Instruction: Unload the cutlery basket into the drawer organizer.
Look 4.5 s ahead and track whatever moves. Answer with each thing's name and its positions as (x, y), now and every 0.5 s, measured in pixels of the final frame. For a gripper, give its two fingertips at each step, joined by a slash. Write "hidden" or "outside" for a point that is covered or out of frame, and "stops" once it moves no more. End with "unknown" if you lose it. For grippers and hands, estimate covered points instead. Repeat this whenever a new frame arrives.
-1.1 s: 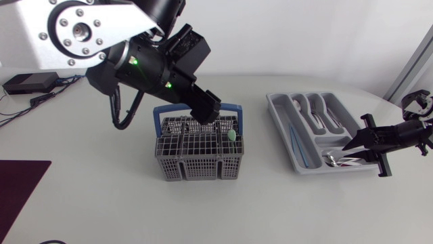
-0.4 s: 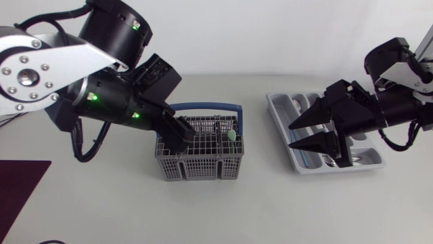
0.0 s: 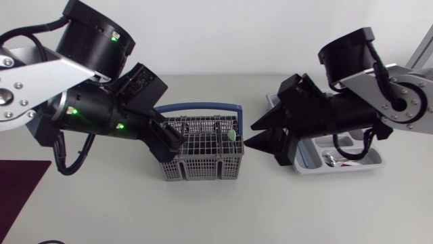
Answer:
light green plastic spoon: (232, 148) (232, 148) (232, 148) (232, 148) (232, 147) (233, 140) (235, 131) (275, 132) (324, 136) (353, 139)
robot's left gripper: (164, 125)/(188, 150) (158, 127)/(182, 153) (158, 128)/(182, 153) (158, 129)/(182, 155) (159, 130)/(182, 155) (159, 132)/(182, 157) (159, 135)/(182, 160) (161, 137)/(183, 164) (160, 140)/(182, 166) (159, 143)/(181, 170)
robot's right gripper: (243, 146)/(251, 129) (228, 137)/(241, 128) (225, 138)/(237, 132) (227, 138)/(234, 135) (228, 135)/(229, 134) (228, 125)/(228, 125) (233, 118)/(233, 118) (245, 109)/(245, 109) (328, 99)/(328, 99) (354, 139)/(354, 139)

